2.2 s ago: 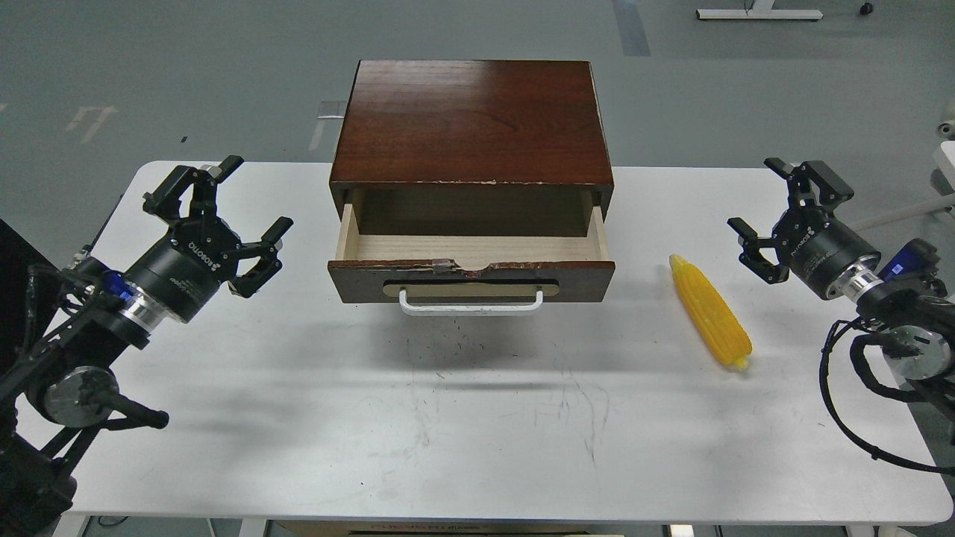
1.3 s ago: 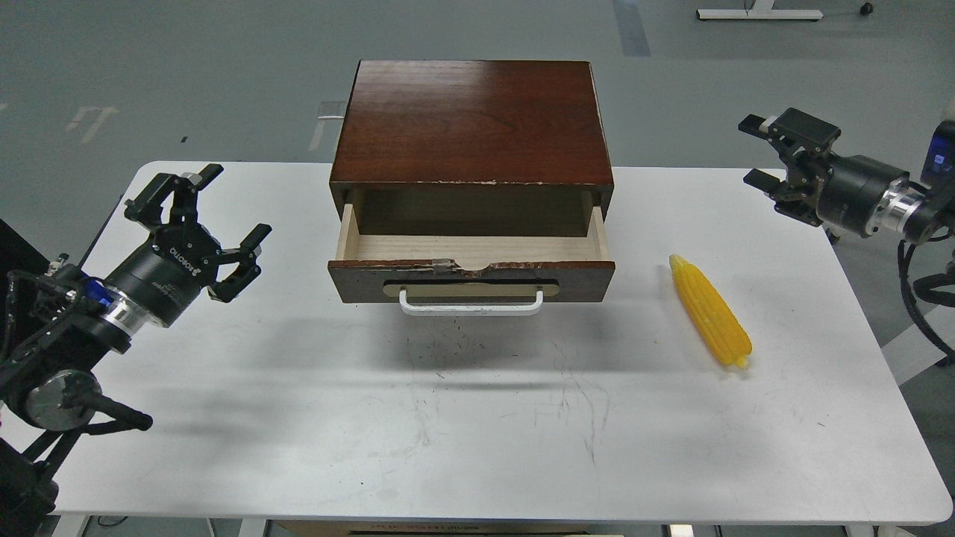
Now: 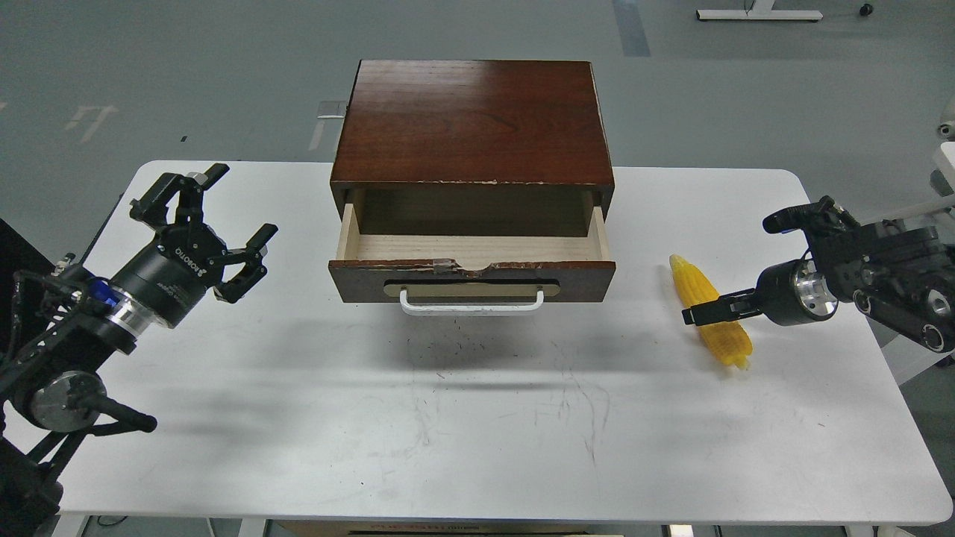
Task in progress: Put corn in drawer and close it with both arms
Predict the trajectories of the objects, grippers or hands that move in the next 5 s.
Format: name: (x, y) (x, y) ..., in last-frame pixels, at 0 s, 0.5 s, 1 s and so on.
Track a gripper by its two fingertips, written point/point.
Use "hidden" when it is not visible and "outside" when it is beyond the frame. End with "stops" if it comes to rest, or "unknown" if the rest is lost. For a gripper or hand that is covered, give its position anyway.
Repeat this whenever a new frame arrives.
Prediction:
yellow corn cob: (710, 312) (707, 278) (656, 201) (552, 115) (503, 170) (466, 222) (468, 240) (468, 231) (473, 247) stops
robot's left gripper: (218, 156)/(267, 211) (219, 159)/(267, 214) (217, 154)/(266, 210) (215, 143)/(265, 200) (200, 134)/(252, 193) (199, 135)/(251, 194) (199, 136)/(250, 195) (198, 136)/(249, 194) (203, 139)/(254, 197) (200, 137)/(252, 195) (190, 85)/(239, 147)
robot's right gripper: (686, 314)/(729, 305) (701, 321)/(708, 319) (687, 199)/(696, 196) (563, 133)/(571, 124) (489, 195)/(491, 183) (486, 244)/(490, 209) (484, 256)/(492, 194) (450, 136)/(489, 85) (614, 49)/(632, 93) (744, 89)/(711, 150) (716, 134)/(683, 191)

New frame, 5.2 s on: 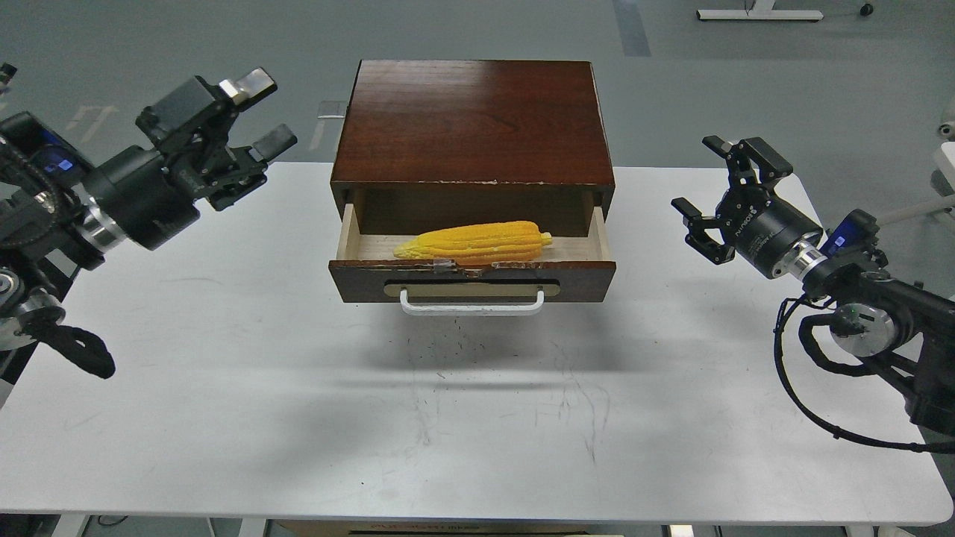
yellow corn cob: (473, 243) (473, 243) (473, 243) (473, 243) (473, 243) (471, 232) (469, 208) hidden hidden hidden hidden
wooden drawer with white handle: (472, 251) (472, 251) (472, 251) (472, 251) (472, 251) (469, 240) (469, 222) (470, 206) (470, 197) stops
robot's left gripper: (267, 66)/(289, 117) (468, 231)/(456, 228) (493, 337)/(493, 337) (485, 334)/(485, 334) (479, 318)/(479, 318) (472, 299)/(472, 299) (456, 269)/(456, 269) (440, 256)/(440, 256) (437, 235)/(437, 235) (435, 239)/(435, 239) (429, 230)/(415, 260)
robot's right gripper: (709, 137)/(678, 194) (710, 148)/(680, 204) (719, 142)/(685, 198) (719, 150)/(686, 206) (718, 152)/(685, 207) (718, 154)/(685, 210) (718, 162)/(685, 217) (719, 168)/(687, 222) stops

